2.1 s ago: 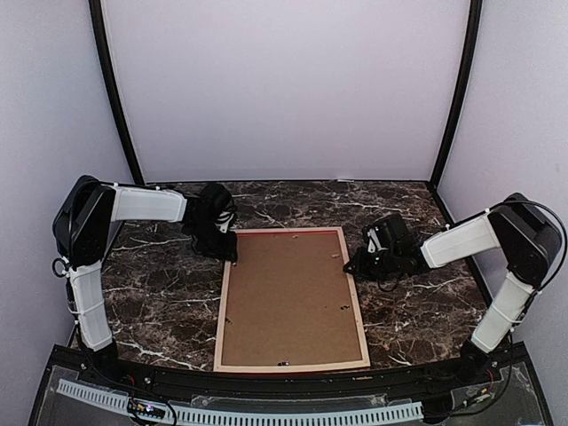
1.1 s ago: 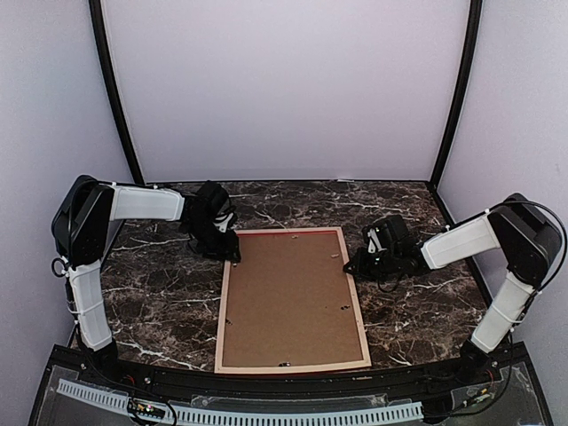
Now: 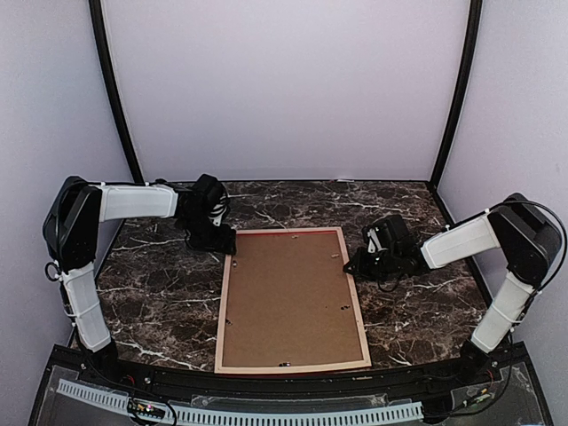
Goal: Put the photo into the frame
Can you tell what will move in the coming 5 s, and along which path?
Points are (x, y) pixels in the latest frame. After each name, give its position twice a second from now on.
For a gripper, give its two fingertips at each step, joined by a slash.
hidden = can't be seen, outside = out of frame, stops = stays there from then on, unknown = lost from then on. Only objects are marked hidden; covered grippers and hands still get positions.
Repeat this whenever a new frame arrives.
robot's left gripper: (213, 251)/(236, 253) (212, 256)/(234, 258) (212, 258)/(234, 261) (222, 260)/(244, 263) (222, 258)/(244, 261) (213, 254)/(237, 257) (211, 253)/(234, 256) (213, 257)/(236, 259) (217, 262)/(240, 265) (218, 266)/(238, 269) (222, 269)/(236, 270)

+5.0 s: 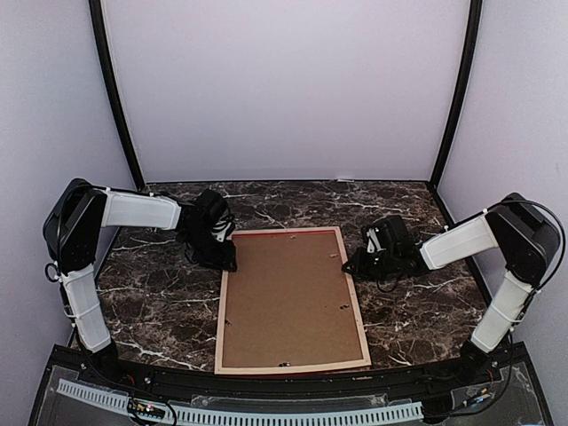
robot's left gripper: (222, 269)/(236, 270) (225, 270)/(232, 270) (223, 269)/(235, 269) (223, 269)/(234, 269) (221, 268)/(235, 268) (212, 280)/(230, 279) (221, 283)/(230, 282) (225, 281)/(232, 280) stops
robot's right gripper: (343, 270)/(348, 271) (344, 270)/(348, 272) (344, 270)/(348, 272) (344, 270)/(348, 272) (343, 270)/(348, 271) (342, 269)/(346, 270) (337, 266)/(347, 269) (335, 260)/(352, 263) (333, 250)/(350, 254) (336, 252)/(354, 253) (336, 254)/(354, 253)

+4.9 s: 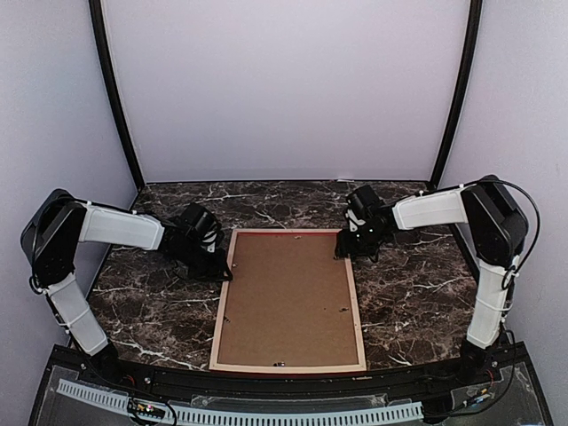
robot's right gripper: (336, 254)/(354, 253) (336, 256)/(354, 254) (333, 258)/(350, 256) (335, 259)/(352, 257) (341, 260)/(351, 258) (342, 260)/(351, 258) (342, 262)/(353, 260) (346, 261)/(356, 260) (347, 264)/(358, 261) stops

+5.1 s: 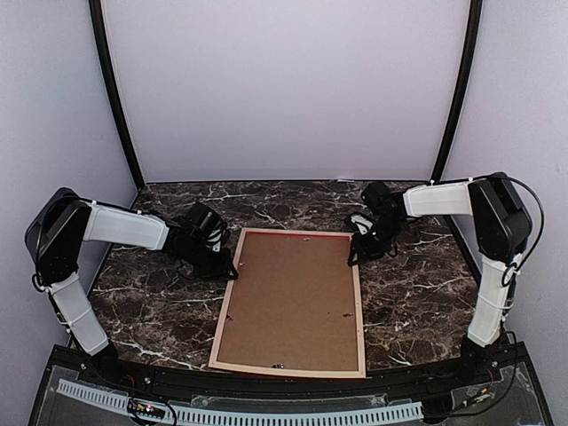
wooden picture frame: (292, 305) (291, 305) (291, 305) (291, 301) (291, 293) stops
robot's right gripper: (351, 263)/(359, 262) (349, 258)/(364, 257) (348, 270)/(364, 270) (349, 272)/(357, 272) (335, 248)/(345, 248) (344, 251)/(363, 250) (342, 287)/(362, 284) (342, 287)/(361, 284) stops

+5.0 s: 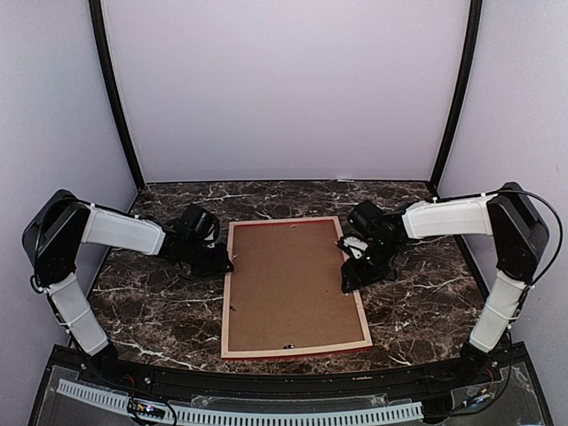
robot's left gripper: (227, 271)/(233, 269) (227, 271)/(233, 269) (227, 270)/(233, 269) (227, 270)/(233, 269) (227, 270)/(233, 268) (220, 260)/(242, 255) (229, 221)/(253, 221) (232, 223)/(255, 228) (230, 243)/(244, 248) (233, 245)/(238, 247) (214, 255)/(219, 256)
robot's right gripper: (343, 291)/(360, 285) (344, 292)/(360, 286) (350, 293)/(358, 289) (350, 291)/(358, 289) (344, 283)/(358, 280) (347, 273)/(353, 272) (347, 266)/(351, 264) (334, 268)/(341, 264) (336, 254)/(346, 250) (348, 265)/(361, 262) (361, 258)/(382, 257)

